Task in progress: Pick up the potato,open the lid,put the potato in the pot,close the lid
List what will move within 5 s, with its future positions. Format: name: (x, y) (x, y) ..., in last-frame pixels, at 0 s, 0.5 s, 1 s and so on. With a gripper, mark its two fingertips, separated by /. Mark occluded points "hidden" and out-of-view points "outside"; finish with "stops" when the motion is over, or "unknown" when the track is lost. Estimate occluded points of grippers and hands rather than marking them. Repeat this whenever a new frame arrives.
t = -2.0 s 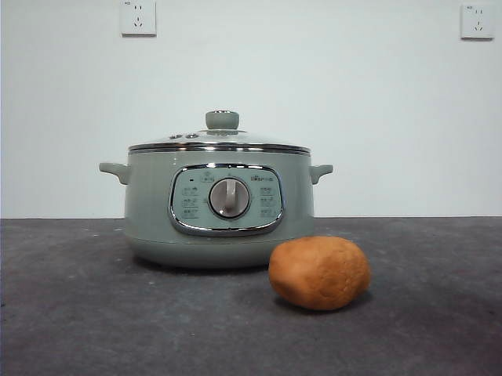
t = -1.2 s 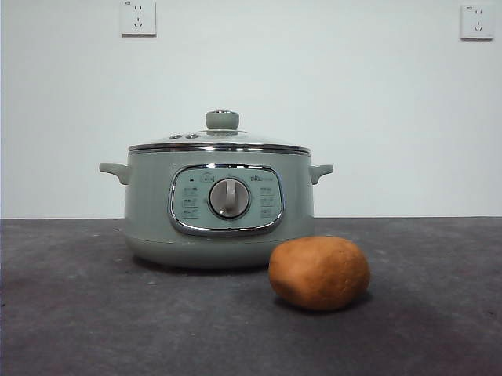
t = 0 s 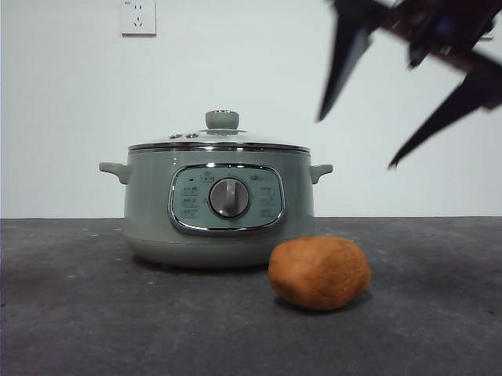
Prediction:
orange-brown potato: (319, 273) (320, 273) (338, 278) (352, 221) (447, 71) (473, 52) (472, 52) (471, 51) (422, 38) (310, 56) (222, 138)
glass lid with green knob: (220, 138) (220, 138) (220, 138) (220, 138) (220, 138) (220, 138) (220, 138) (220, 138) (213, 131) (153, 104) (66, 109)
left gripper: outside (1, 89)/(6, 81) (2, 96)/(8, 88) (39, 99)/(46, 92) (145, 70)/(152, 66) (207, 95)/(224, 90) (203, 125)/(252, 113) (206, 127)/(243, 124) (200, 116)/(231, 116) (144, 87)/(174, 89) (56, 92)/(88, 94)
right gripper: (318, 121)/(390, 168) (294, 233)/(393, 286) (317, 270)/(404, 308) (325, 214)/(393, 244) (390, 71)/(467, 91) (420, 53)/(500, 70) (419, 53)/(500, 70) (418, 53)/(500, 70) (374, 36)/(447, 48) (278, 52)/(336, 62) (201, 134)/(242, 148)

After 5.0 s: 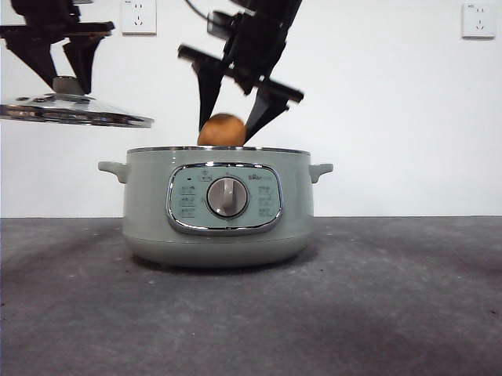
glass lid with green knob: (67, 109) (60, 107) (82, 105) (161, 101) (209, 125) (216, 136) stops
left gripper: (56, 92)/(88, 94) (49, 92)/(82, 92) (72, 90)/(104, 88) (148, 84)/(180, 82) (197, 108)/(230, 107) (206, 124)/(238, 123) (207, 127)/(239, 126) (199, 109)/(240, 103) (175, 20)/(189, 16) outside outside
right gripper: (201, 132)/(242, 146) (204, 192)/(245, 198) (192, 194)/(271, 204) outside outside outside outside outside outside outside outside

